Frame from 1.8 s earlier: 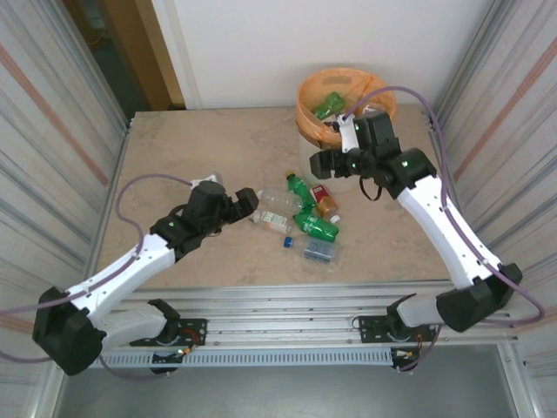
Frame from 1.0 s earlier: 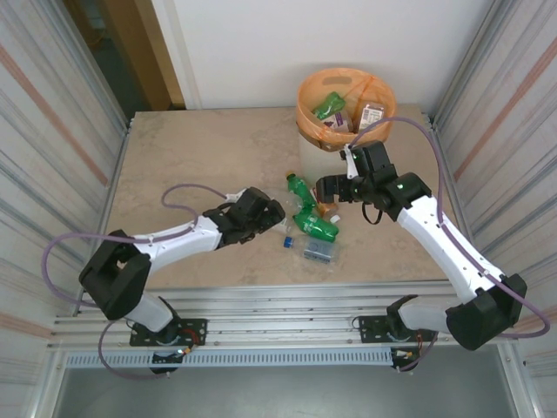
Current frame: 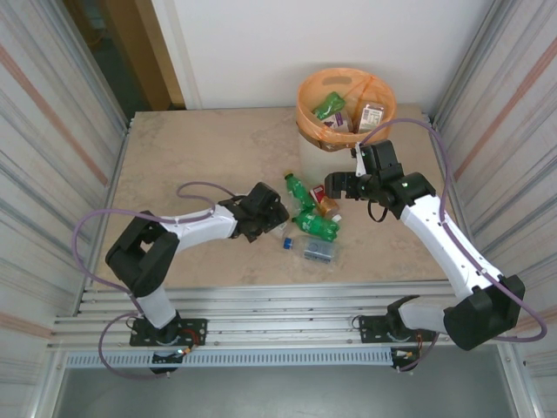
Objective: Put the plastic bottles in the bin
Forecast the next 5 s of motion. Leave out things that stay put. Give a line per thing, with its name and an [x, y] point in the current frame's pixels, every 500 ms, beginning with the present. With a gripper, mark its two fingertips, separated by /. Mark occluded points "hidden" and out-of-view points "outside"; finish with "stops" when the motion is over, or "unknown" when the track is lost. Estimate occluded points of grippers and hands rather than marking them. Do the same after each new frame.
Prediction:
clear bottle with white label: [270, 223] [264, 224] [259, 225] [253, 224] hidden hidden [285, 181] [293, 166] [307, 142] [322, 118] [337, 91]
clear unlabeled bottle: [280, 202] [279, 206] [278, 209] [271, 218] [270, 221] stops
green bottle: [299, 192] [296, 194] [292, 197] stops
robot's left gripper: [261, 230]/[282, 217] [249, 240]/[270, 231] [246, 237]/[269, 230] [246, 235]/[261, 231] [234, 224]/[250, 220] [258, 201]/[272, 202] [282, 196]/[293, 201] [293, 197]/[302, 203] [291, 192]/[307, 205] [277, 181]/[296, 197] [263, 184]/[286, 197]
robot's right gripper: [332, 185]/[363, 184] [332, 184]/[363, 184] [330, 182]/[361, 182] [330, 183]/[361, 183] [326, 181]/[356, 182] [318, 171]/[343, 176] [297, 167]/[314, 170] [290, 166]/[300, 167] [293, 165]/[300, 166] [322, 113]/[329, 114] [355, 56]/[363, 60]

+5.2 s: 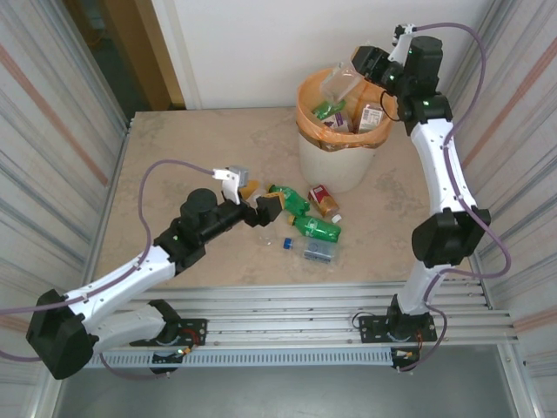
clear bottle with white label: [343, 80] [336, 89] [332, 97] [328, 106] [326, 112] stops
clear unlabeled bottle: [267, 222] [267, 222] [267, 222] [267, 222] [267, 222] [267, 222] [267, 222] [264, 222] [260, 221] [260, 216] [270, 201]
robot's left gripper: [259, 184]/[282, 195] [256, 184]/[280, 192] [252, 185]/[276, 192] [248, 189]/[273, 192] [244, 195]/[271, 193] [248, 217]/[274, 214] [250, 227]/[275, 225] [249, 231]/[273, 229] [250, 233]/[267, 232] [247, 226]/[264, 224] [249, 206]/[266, 208]
robot's right gripper: [357, 53]/[366, 57] [350, 63]/[359, 68] [337, 74]/[348, 79] [339, 71]/[359, 79] [356, 75]/[384, 84] [366, 119]/[397, 128] [372, 143]/[404, 152] [372, 146]/[404, 155] [372, 146]/[404, 155] [370, 146]/[402, 155] [350, 149]/[379, 155]

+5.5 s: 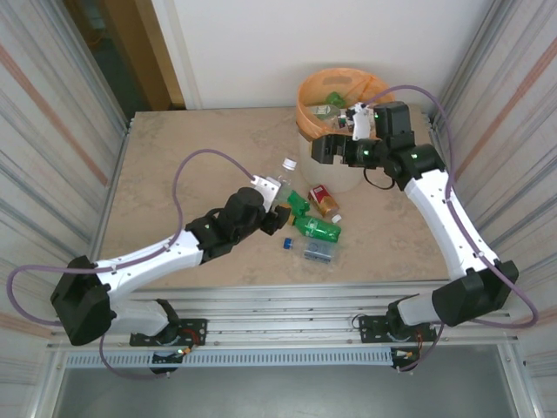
clear unlabeled bottle: [280, 185] [280, 185] [280, 185] [280, 185] [281, 185] [290, 166] [325, 118] [355, 88] [346, 83] [333, 88] [332, 97]
robot's left gripper: [271, 197]/[287, 207] [273, 195]/[289, 205] [273, 195]/[289, 205] [270, 196]/[286, 206] [257, 187]/[287, 203] [239, 183]/[271, 198] [232, 185]/[264, 197] stops
robot's right gripper: [312, 149]/[336, 150] [291, 163]/[305, 164] [283, 165]/[292, 168] [282, 166]/[287, 167] [282, 163]/[287, 165] [302, 141]/[306, 144] [343, 91]/[348, 94] [381, 68]/[385, 74] [366, 63]/[369, 69] [354, 71]/[358, 77] [359, 72]/[371, 83]

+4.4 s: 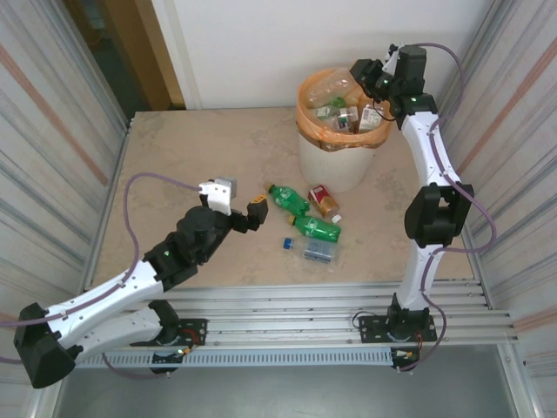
clear unlabeled bottle: [333, 86] [333, 95] stops
robot's left gripper: [230, 186]/[263, 195] [232, 187]/[264, 196] [236, 188]/[268, 196] [240, 199]/[271, 199] [239, 205]/[268, 198] [229, 211]/[255, 201] [220, 218]/[245, 205] [215, 222]/[240, 208] [213, 223]/[237, 208] [211, 223]/[234, 208] [205, 226]/[229, 210]
robot's right gripper: [353, 68]/[358, 74] [356, 74]/[367, 84] [369, 68]/[387, 79] [354, 126]/[383, 132] [324, 202]/[356, 195] [314, 242]/[343, 229] [310, 253]/[334, 239] [306, 254]/[330, 238] [307, 257]/[327, 242] [303, 266]/[317, 254] [299, 263]/[309, 254]

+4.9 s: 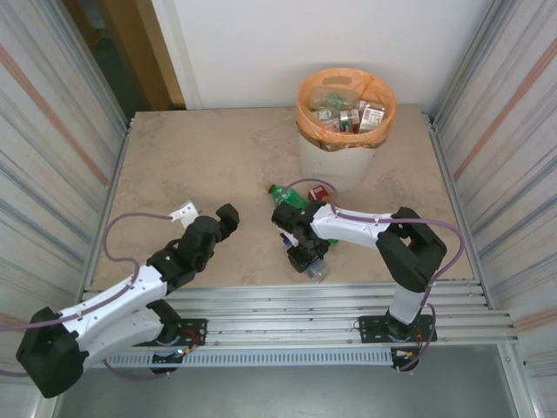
clear bottle with blue cap: [306, 259] [297, 188] [339, 107] [348, 79] [345, 91] [343, 107] [341, 121] hidden [339, 130] stops
robot's right gripper: [302, 266]/[313, 256] [283, 210]/[295, 202] [335, 105]/[350, 103] [342, 74]/[355, 73] [339, 102]/[352, 98] [329, 115]/[350, 106] [328, 114]/[348, 105] [320, 108]/[345, 96] [298, 161]/[329, 141] [307, 206]/[334, 187] [307, 224]/[332, 205]

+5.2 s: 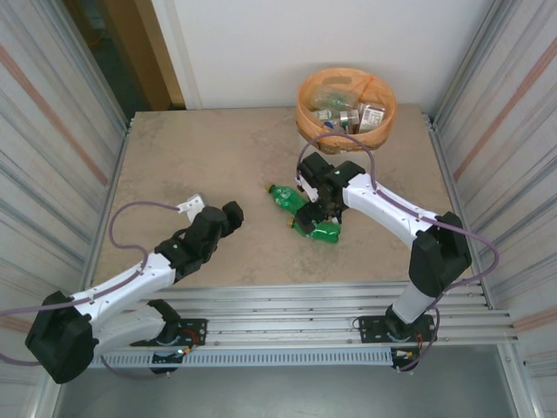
green bottle: [316, 228] [316, 228] [313, 232] [308, 237] [305, 238] [300, 226] [296, 176] [335, 108] [362, 82] [360, 107] [352, 118]
robot's right gripper: [308, 225]/[333, 207] [304, 233]/[327, 217] [302, 238]/[321, 223] [300, 244]/[315, 232] [299, 250]/[314, 238] [293, 248]/[305, 238] [283, 189]/[298, 179] [327, 111]/[345, 107] [353, 80]/[371, 80] [347, 101]/[369, 101] [346, 100]/[367, 101]

